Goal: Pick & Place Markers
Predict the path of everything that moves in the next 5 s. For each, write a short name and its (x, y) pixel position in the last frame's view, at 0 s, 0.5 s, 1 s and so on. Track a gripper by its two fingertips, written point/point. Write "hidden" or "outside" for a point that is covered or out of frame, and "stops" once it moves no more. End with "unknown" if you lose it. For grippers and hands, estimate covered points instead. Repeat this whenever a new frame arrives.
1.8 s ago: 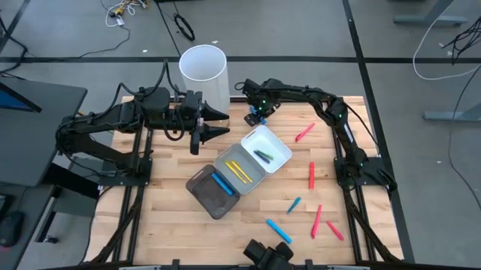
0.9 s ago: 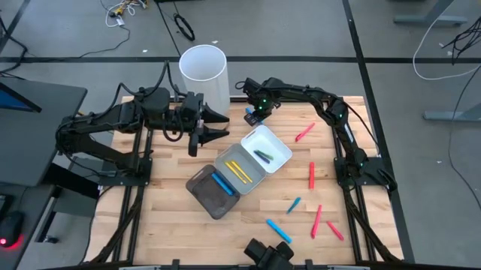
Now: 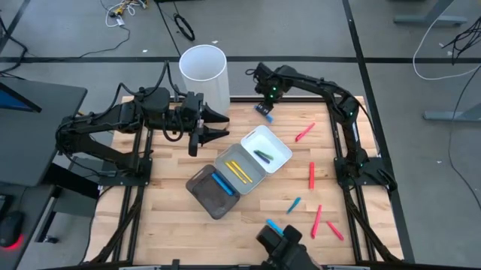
blue marker: (264, 114) (267, 112) (267, 111) (270, 110) (277, 107) (284, 105) (284, 101) (276, 95) (266, 93) (255, 106) (246, 118)
light blue marker: (279, 231) (279, 231) (295, 203) (305, 186) stops
thin blue pen: (294, 205) (294, 205) (302, 191) (307, 182) (307, 181) stops
pink marker: (312, 175) (312, 175) (313, 173) (317, 172) (323, 172) (329, 171) stops
robot's right gripper: (266, 109)/(271, 103) (262, 111)/(269, 105) (267, 117)/(273, 111) (272, 115)/(274, 113) (279, 111)/(280, 110) (284, 108)/(285, 107) (293, 109)/(294, 108) (284, 106)/(285, 105) (266, 97)/(267, 96) (250, 112)/(251, 111) (246, 124)/(246, 122)

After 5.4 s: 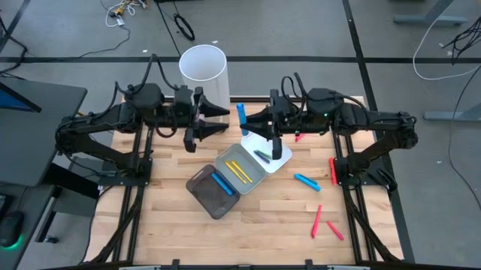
blue marker: (243, 119) (239, 121) (239, 123) (240, 124) (227, 135) (210, 149) (193, 160) (189, 160) hidden hidden hidden
robot's left gripper: (230, 113)/(229, 126) (241, 113)/(241, 124) (244, 117)/(244, 125) (244, 119)/(244, 123) (232, 131)/(232, 135) (214, 148)/(213, 153) (194, 160)/(192, 164) (192, 161)/(190, 165) (207, 174)/(205, 177) (216, 185)/(214, 187) (220, 191)/(217, 193)
robot's right gripper: (241, 124)/(241, 122) (237, 126)/(237, 124) (237, 129)/(237, 126) (237, 131)/(237, 125) (256, 138)/(255, 123) (259, 135)/(258, 121) stops

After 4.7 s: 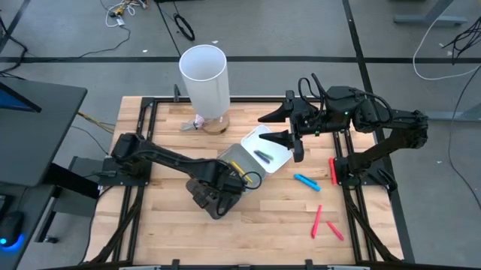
robot's left gripper: (220, 188)/(217, 190) (219, 191)/(216, 194) (217, 187)/(212, 193) (218, 186)/(210, 194) (220, 186)/(213, 196) (233, 170)/(231, 183) (238, 147)/(239, 162) (240, 128)/(244, 142) stops
robot's right gripper: (259, 135)/(258, 121) (259, 136)/(258, 121) (260, 137)/(259, 122) (260, 137)/(259, 122) (260, 137)/(259, 123) (261, 139)/(260, 125) (261, 140)/(260, 125) (262, 141)/(261, 127) (265, 144)/(265, 131) (288, 155)/(290, 144) (308, 155)/(311, 145)

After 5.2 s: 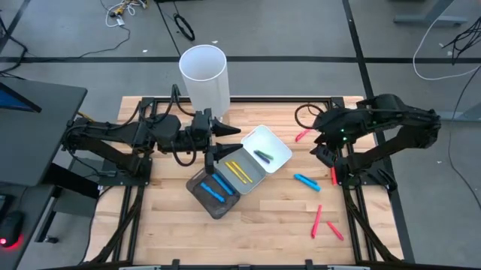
light blue marker: (307, 182) (307, 182) (307, 182) (307, 182) (307, 182) (307, 182) (307, 182) (306, 182) (297, 173) (278, 160) (263, 153)
robot's right gripper: (311, 153)/(315, 143) (319, 166)/(324, 157) (317, 180)/(322, 172) (318, 190)/(323, 181) (319, 193)/(323, 184) (313, 193)/(317, 185) (315, 192)/(317, 188) (316, 191)/(316, 190) (312, 183)/(313, 181) (281, 170)/(282, 168) (263, 164)/(263, 162)

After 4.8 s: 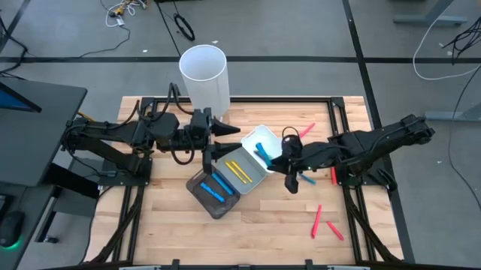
light blue marker: (264, 154) (261, 150) (260, 142) (242, 140) (238, 139) (238, 138) (223, 143) (204, 149) (198, 160) (199, 181) hidden
robot's left gripper: (240, 130)/(242, 144) (240, 129)/(242, 142) (242, 129)/(243, 143) (246, 130)/(247, 143) (246, 135)/(246, 148) (246, 141)/(246, 145) (230, 145)/(230, 150) (207, 151)/(207, 155) (203, 158)/(202, 162) (201, 179)/(199, 183) (205, 187)/(202, 190)
robot's right gripper: (268, 166)/(268, 165) (260, 162)/(260, 160) (256, 154)/(256, 152) (240, 151)/(240, 149) (237, 149)/(237, 147) (237, 151)/(237, 145) (244, 155)/(245, 137) stops

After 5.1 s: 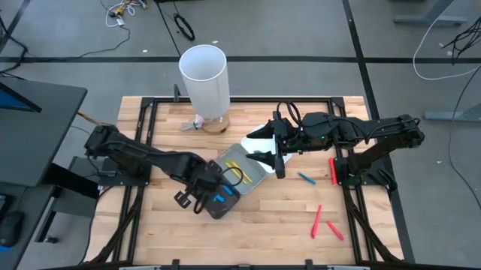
robot's left gripper: (206, 188)/(203, 191) (212, 195)/(209, 197) (212, 197)/(210, 200) (208, 198)/(206, 200) (208, 197)/(204, 202) (212, 190)/(205, 199) (224, 182)/(220, 192) (233, 151)/(233, 163) (229, 129)/(229, 141) (229, 123)/(230, 135) (229, 123)/(230, 135)
robot's right gripper: (246, 155)/(247, 136) (246, 153)/(246, 134) (245, 152)/(246, 133) (245, 150)/(247, 131) (245, 150)/(247, 131) (245, 150)/(247, 131) (257, 145)/(259, 126) (264, 144)/(266, 127) (264, 138)/(268, 122) (267, 132)/(275, 120) (293, 133)/(306, 128)

